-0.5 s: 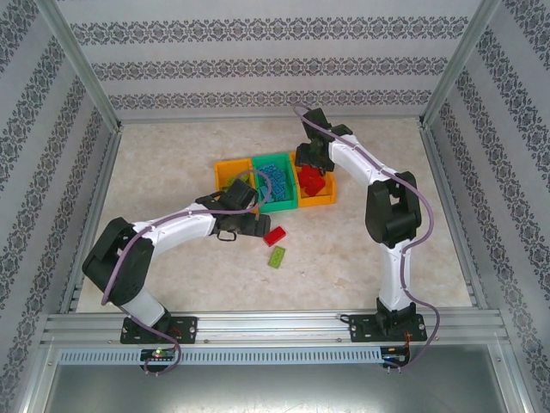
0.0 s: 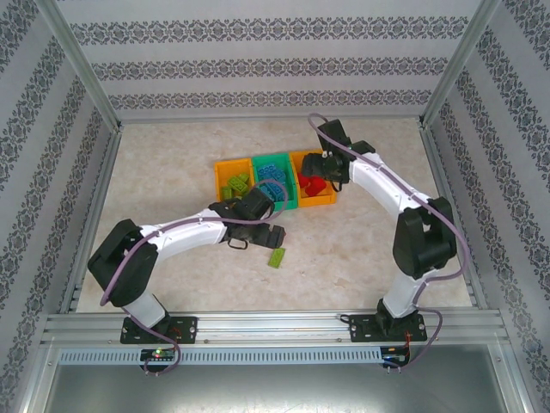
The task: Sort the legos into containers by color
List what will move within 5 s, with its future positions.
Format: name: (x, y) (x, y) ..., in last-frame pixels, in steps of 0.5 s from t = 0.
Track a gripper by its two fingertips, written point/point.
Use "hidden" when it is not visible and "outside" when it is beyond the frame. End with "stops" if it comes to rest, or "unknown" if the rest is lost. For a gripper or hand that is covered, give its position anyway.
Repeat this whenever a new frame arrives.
lime green lego brick: (277, 257) hidden hidden hidden hidden hidden hidden (235, 186) stops
large red lego brick: (274, 236) hidden hidden (274, 236) (274, 236) hidden hidden hidden hidden (310, 173) (311, 172)
robot's left gripper: (249, 230)/(277, 238) (263, 252)/(288, 263) (269, 256)/(280, 261) (268, 241)/(277, 245) (230, 187)/(239, 186) (229, 179)/(244, 177) (214, 187)/(244, 183) (205, 195)/(236, 191) (203, 201)/(233, 197) (236, 219)/(264, 228) (241, 227)/(269, 238)
robot's right gripper: (309, 170)/(333, 174) (317, 182)/(346, 187) (329, 185)/(358, 191) (327, 193)/(356, 199) (299, 220)/(328, 217) (280, 248)/(306, 234) (267, 251)/(290, 234) (267, 247)/(280, 236) (295, 224)/(310, 216) (307, 168)/(324, 168) (304, 167)/(324, 169)

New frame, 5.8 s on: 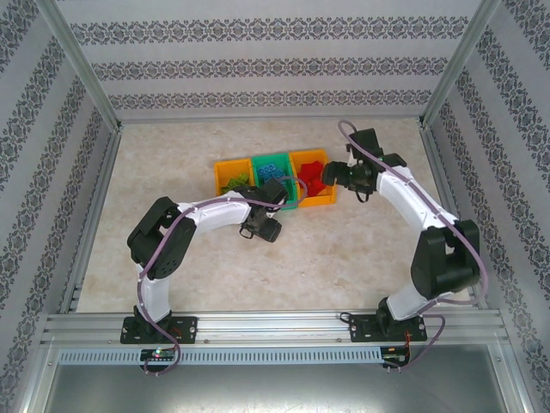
robot's left gripper: (257, 227)/(271, 235) (266, 228)/(273, 232) (310, 173)/(318, 177) (304, 181)/(314, 184) (297, 176)/(323, 184) (277, 170)/(305, 178) (181, 179)/(215, 180) (147, 202)/(179, 197) (158, 196)/(188, 194) (162, 189)/(191, 189) (163, 189)/(192, 189)
robot's right gripper: (328, 179)/(354, 184) (348, 195)/(374, 204) (346, 215)/(372, 225) (347, 216)/(373, 226) (347, 216)/(373, 226) (353, 202)/(383, 207) (359, 189)/(388, 192) stops

